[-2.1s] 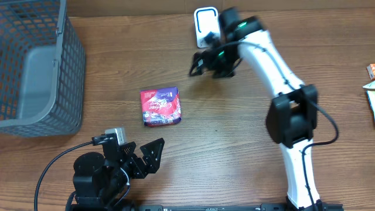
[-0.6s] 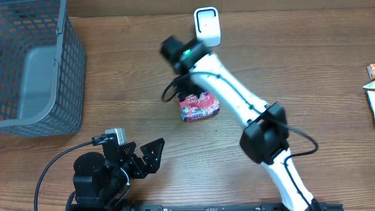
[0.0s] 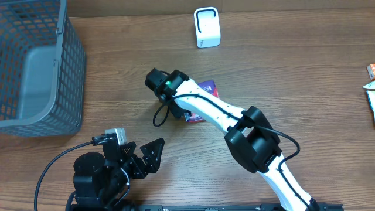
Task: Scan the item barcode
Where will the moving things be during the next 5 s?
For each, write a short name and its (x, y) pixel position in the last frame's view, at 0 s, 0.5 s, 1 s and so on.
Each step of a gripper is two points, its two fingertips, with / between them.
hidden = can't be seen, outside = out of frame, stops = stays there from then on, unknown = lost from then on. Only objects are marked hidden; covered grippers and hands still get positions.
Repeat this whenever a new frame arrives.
pink and purple Carefree packet: (200, 102) (208, 94) (198, 85) (194, 99) (207, 100) (207, 100) (212, 97) (223, 88) (234, 80) (253, 89) (268, 98)
robot's right gripper: (186, 111)/(199, 101) (203, 95)/(203, 95) (193, 78)/(193, 78) (199, 92)/(211, 96) (242, 89)/(260, 91) (208, 99)/(225, 92) (214, 89)/(240, 84) (211, 101)/(230, 105) (226, 95)/(228, 95) (263, 78)/(267, 77) (236, 94)/(251, 91)

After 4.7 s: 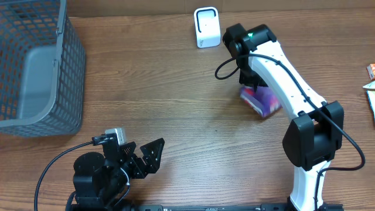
pink and purple Carefree packet: (263, 97) (272, 98) (271, 99) (271, 100) (234, 87) (219, 98) (237, 99) (255, 100) (250, 101) (241, 62) (215, 21)
robot's right gripper: (265, 86)/(269, 86) (232, 100)/(256, 92) (255, 100)/(270, 97) (258, 104)/(265, 103) (231, 86)/(231, 86) (221, 95)/(221, 95) (275, 95)/(286, 99) (271, 92)/(292, 99) (258, 102)/(263, 103) (251, 62)/(251, 62) (225, 21)/(225, 21)

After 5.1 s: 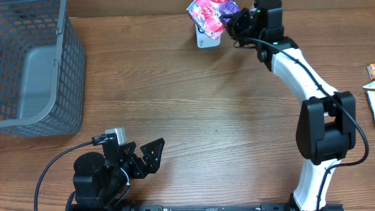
pink and purple Carefree packet: (212, 16) (211, 20) (211, 21) (317, 34) hidden hidden hidden hidden hidden hidden hidden
robot's right gripper: (222, 21)/(222, 21) (223, 27)/(224, 27) (215, 31)/(215, 32) (326, 28)/(326, 28) outside outside outside (286, 86)/(307, 104) (280, 121)/(307, 134) (281, 122)/(309, 135) (258, 116)/(283, 115)

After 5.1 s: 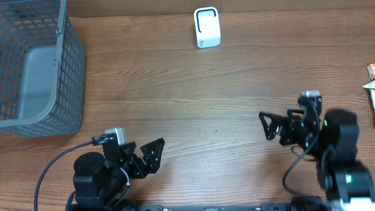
robot's left gripper: (136, 144)/(161, 141) (136, 144)/(160, 141) (136, 144)/(160, 141) (136, 144)/(160, 141) (136, 144)/(160, 141) (136, 144)/(160, 141) (136, 144)/(160, 141) (136, 144)/(160, 141) (135, 122)/(163, 131) (115, 122)/(148, 129) (100, 125)/(133, 122)
robot's right gripper: (260, 117)/(286, 111) (263, 123)/(292, 111) (275, 119)/(307, 114) (278, 120)/(309, 118) (280, 120)/(313, 117) stops

